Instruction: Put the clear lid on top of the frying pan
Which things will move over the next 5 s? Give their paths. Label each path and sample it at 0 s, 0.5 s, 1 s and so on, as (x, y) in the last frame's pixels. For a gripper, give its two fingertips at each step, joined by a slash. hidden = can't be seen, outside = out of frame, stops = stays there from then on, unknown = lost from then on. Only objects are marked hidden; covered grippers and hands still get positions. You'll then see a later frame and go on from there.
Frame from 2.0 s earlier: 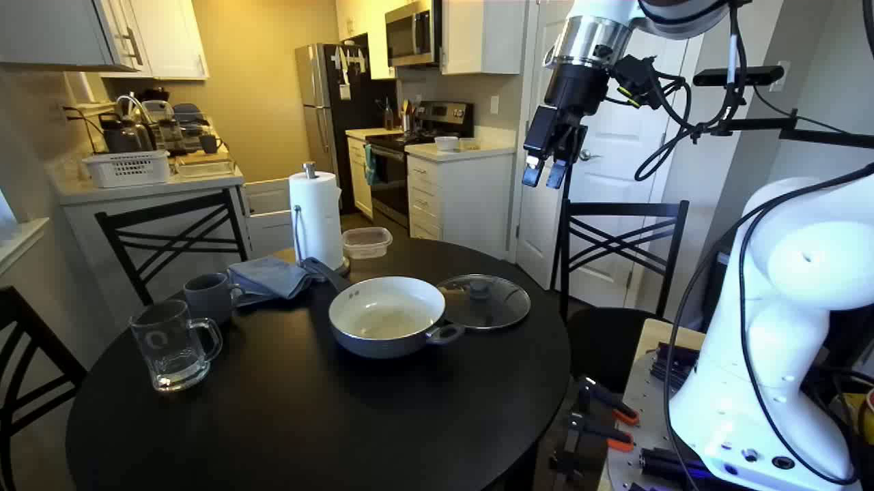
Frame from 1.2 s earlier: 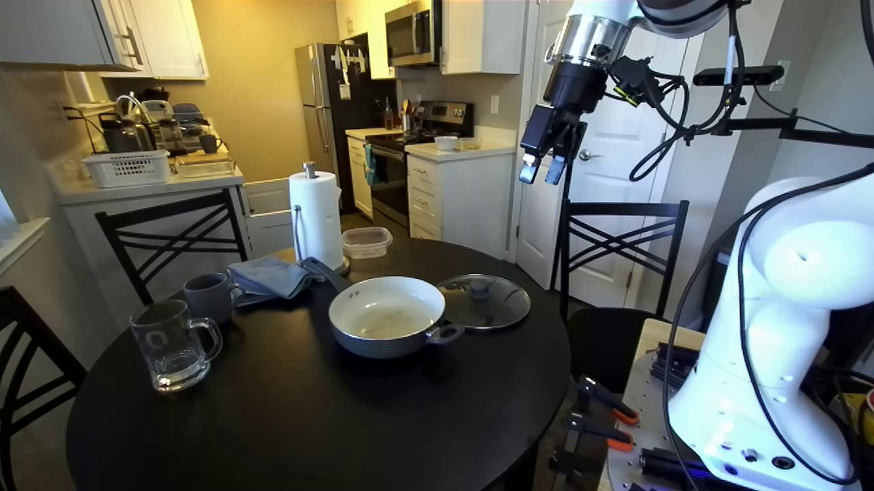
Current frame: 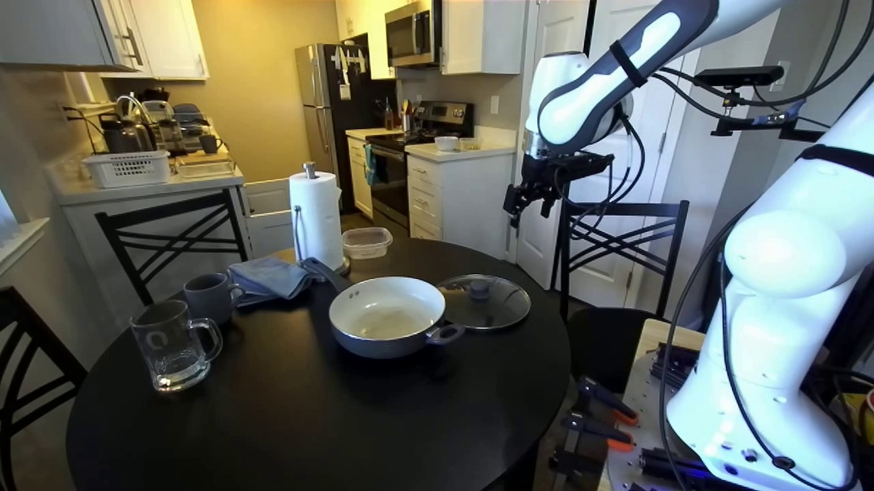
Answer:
clear glass lid: (482, 301) (482, 301) (482, 301) (482, 301) (482, 301) (482, 301) (482, 301) (482, 301) (485, 298) (491, 294) (492, 283)
gripper: (543, 216)/(515, 226) (543, 216)/(515, 225) (525, 233)/(498, 242) (513, 256)/(488, 266) (493, 268)/(471, 278) (489, 280)/(467, 289) (491, 283)/(469, 292) (489, 286)/(471, 293) (486, 286)/(472, 291) (495, 281)/(479, 287) (501, 267)/(486, 273)

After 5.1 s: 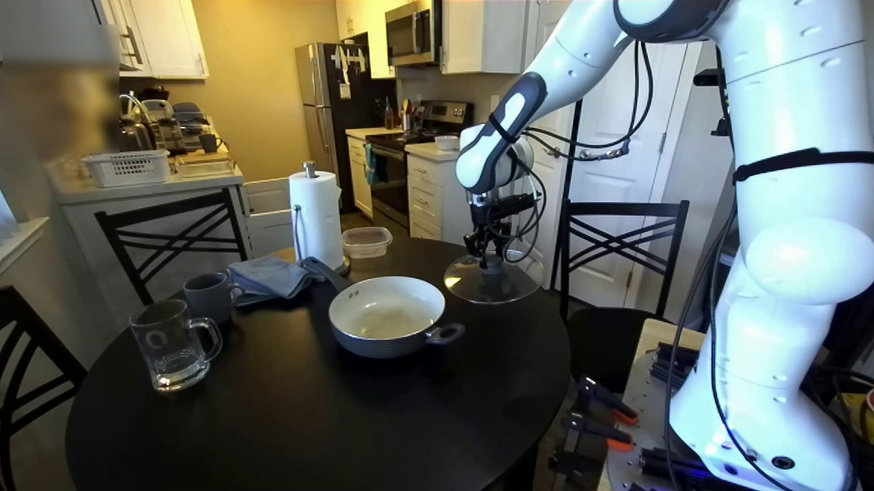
clear glass lid: (492, 278) (484, 262) (464, 263) (437, 272) (411, 287) (396, 293) (391, 299) stops
gripper: (500, 261)/(485, 268) (491, 243)/(476, 250) (469, 241)/(455, 250) (439, 251)/(427, 262) (414, 267)/(404, 280) (395, 271)/(388, 283) (395, 279)/(388, 291) (389, 279)/(383, 289) (386, 282)/(381, 293) (388, 281)/(383, 291) (392, 281)/(388, 292)

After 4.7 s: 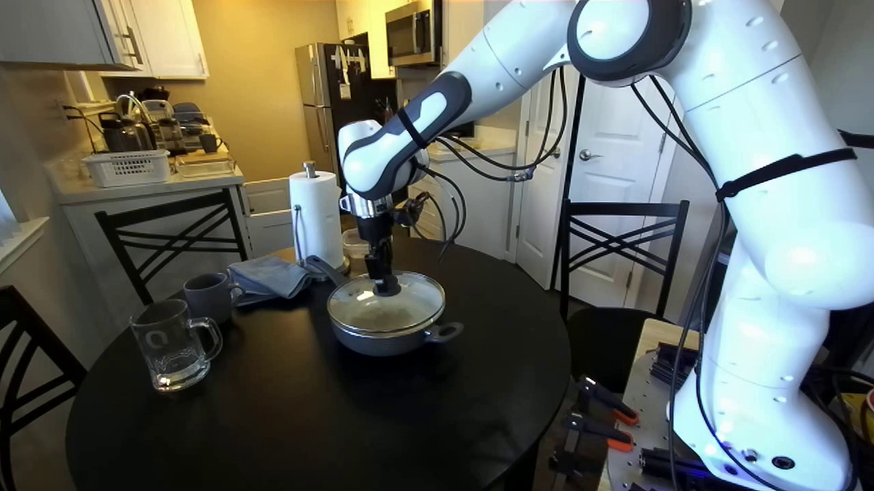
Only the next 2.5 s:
gripper: (389, 281)/(384, 291) (393, 280)/(389, 291) (393, 281)/(389, 292) (391, 280)/(387, 291) (387, 266)/(379, 282) (395, 254)/(383, 270)

